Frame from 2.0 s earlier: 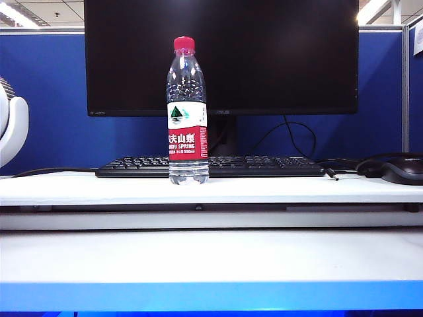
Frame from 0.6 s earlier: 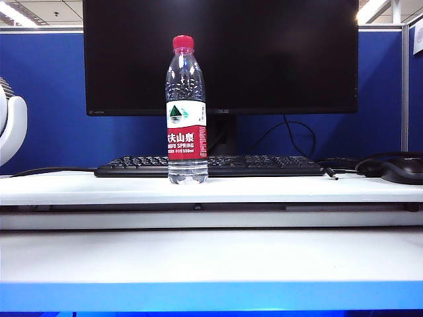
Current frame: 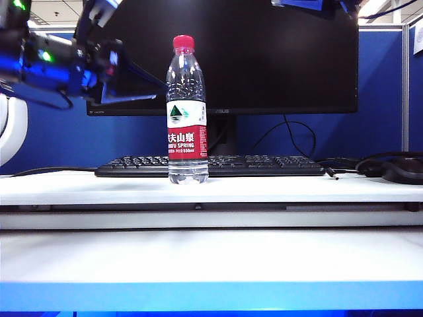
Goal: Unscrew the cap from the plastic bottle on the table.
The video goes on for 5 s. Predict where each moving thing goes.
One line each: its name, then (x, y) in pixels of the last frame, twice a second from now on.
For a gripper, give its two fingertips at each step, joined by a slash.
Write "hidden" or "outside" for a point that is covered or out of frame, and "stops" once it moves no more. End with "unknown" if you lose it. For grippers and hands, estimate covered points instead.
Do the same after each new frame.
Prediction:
clear plastic water bottle with red and white label: (187, 116) (187, 115) (188, 115) (193, 114) (198, 114) (200, 113) (203, 113) (206, 112) stops
red bottle cap: (184, 44) (184, 43) (185, 43) (191, 41) (195, 41) (198, 39) (201, 37) (204, 35) (208, 32) (207, 32) (205, 34)
robot's left gripper: (155, 92)/(167, 89) (146, 106)/(173, 108) (172, 99)/(195, 95) (193, 113)/(216, 109) (207, 116)/(232, 114) (211, 116)/(229, 114) (216, 115)/(229, 114) (222, 113)/(234, 112) (229, 112)/(238, 109) stops
robot's right gripper: outside (268, 4)/(279, 18) (265, 4)/(277, 18) (264, 7)/(276, 21) (263, 18)/(275, 31) (248, 19)/(262, 38) (224, 4)/(244, 31) (204, 10)/(223, 39) (204, 18)/(215, 39) (204, 20)/(212, 34) (192, 23)/(202, 36)

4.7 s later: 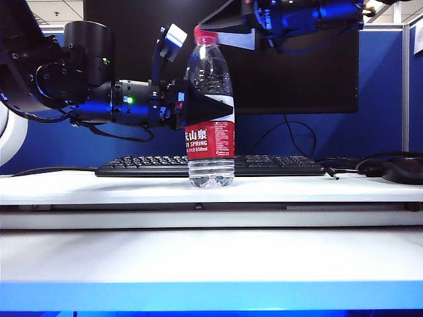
clear plastic water bottle with red and white label: (210, 112) (209, 113) (208, 113) (208, 113) (214, 112) (220, 111) (223, 110) stops
red bottle cap: (206, 33) (204, 35) (203, 37) (205, 35) (210, 33) (216, 30) (219, 28) (221, 28) (227, 26) (230, 23) (226, 23)
robot's left gripper: (228, 113)/(238, 110) (226, 114)/(236, 111) (221, 116)/(234, 114) (224, 116)/(236, 115) (229, 115)/(241, 114) (235, 114)/(247, 113) (240, 112)/(252, 111) (240, 113)/(252, 111) (241, 112)/(253, 111) stops
robot's right gripper: (199, 21)/(207, 34) (192, 26)/(202, 38) (205, 36)/(214, 46) (199, 20)/(226, 46) (201, 9)/(226, 33) (199, 16)/(226, 39) (199, 27)/(215, 40) (200, 29)/(214, 40) (213, 25)/(224, 37) (205, 13)/(211, 25) outside/(205, 23)

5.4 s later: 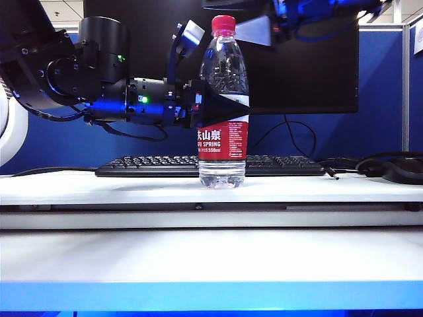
robot's right gripper: outside/(225, 31) outside/(248, 23) (197, 9)/(228, 26) (200, 23)/(225, 36) (203, 18)/(222, 28) (203, 18)/(218, 26) (212, 15)/(224, 24) (218, 11)/(225, 21) outside/(218, 9) outside/(221, 19) (200, 15)/(220, 39)

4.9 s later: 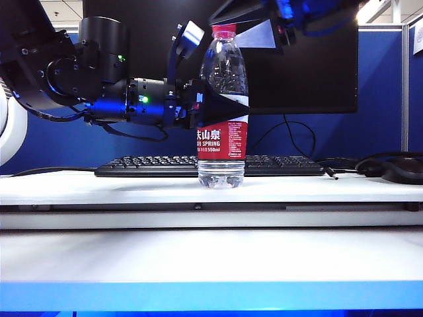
red bottle cap: (224, 24) (224, 24) (224, 24) (223, 24) (223, 25) (220, 27) (213, 30) (219, 27) stops
robot's right gripper: (207, 14)/(223, 40) (203, 22)/(236, 32) (197, 21)/(235, 24) (202, 9)/(234, 14) (205, 20)/(232, 25) (208, 21)/(227, 26) (211, 24)/(221, 27) (200, 18)/(232, 26) (200, 21)/(231, 30) (204, 21)/(223, 27) (211, 23)/(227, 31)

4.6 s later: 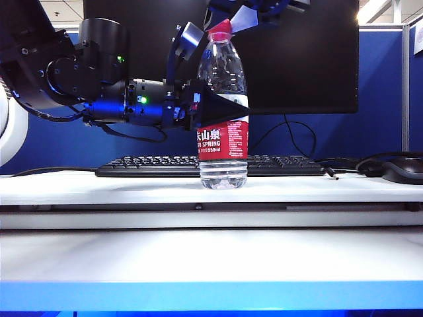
red bottle cap: (219, 26) (222, 24) (224, 22) (222, 19) (224, 17) (225, 13) (224, 11) (220, 16) (218, 20) (218, 22) (217, 25)
robot's left gripper: (243, 115)/(253, 112) (242, 115)/(253, 112) (245, 114)/(255, 111) (247, 113)/(256, 109) (248, 114)/(257, 110) (250, 113)/(258, 109) (251, 111)/(259, 108) (247, 115)/(256, 112) (244, 117)/(254, 114) (239, 119)/(251, 117) (238, 119)/(251, 117)
robot's right gripper: (205, 22)/(223, 28) (218, 23)/(232, 32) (209, 8)/(219, 20) outside/(214, 11) outside/(217, 11) outside/(215, 5) outside/(214, 0) outside/(215, 12) outside/(233, 29) outside outside/(238, 3)

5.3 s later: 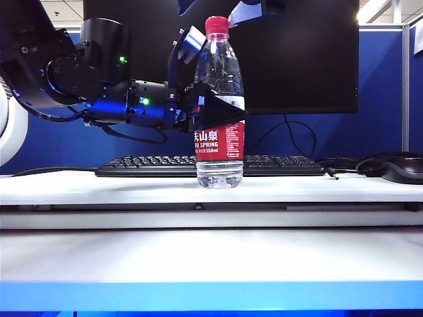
clear plastic water bottle with red and white label: (219, 109) (219, 109) (219, 109) (219, 109) (218, 109) (217, 109) (223, 108) (225, 102) (225, 100) (221, 106) (220, 108)
red bottle cap: (217, 25) (217, 25) (217, 25) (217, 25) (217, 26) (217, 27) (227, 22) (231, 14) (230, 12) (215, 26) (347, 137)
robot's left gripper: (238, 119)/(251, 117) (238, 119)/(251, 117) (238, 119)/(251, 117) (239, 119)/(251, 117) (239, 119)/(251, 117) (237, 120)/(250, 117) (241, 118)/(253, 116) (244, 113)/(254, 111) (244, 112)/(254, 109) (242, 119)/(252, 117) (239, 120)/(250, 118)
robot's right gripper: (175, 2)/(228, 17) (191, 15)/(228, 25) (197, 21)/(230, 31) (193, 23)/(225, 33) (197, 24)/(217, 30) (196, 24)/(213, 33) (205, 8)/(215, 21) outside/(220, 9) outside/(220, 8) outside/(218, 5) outside/(224, 12)

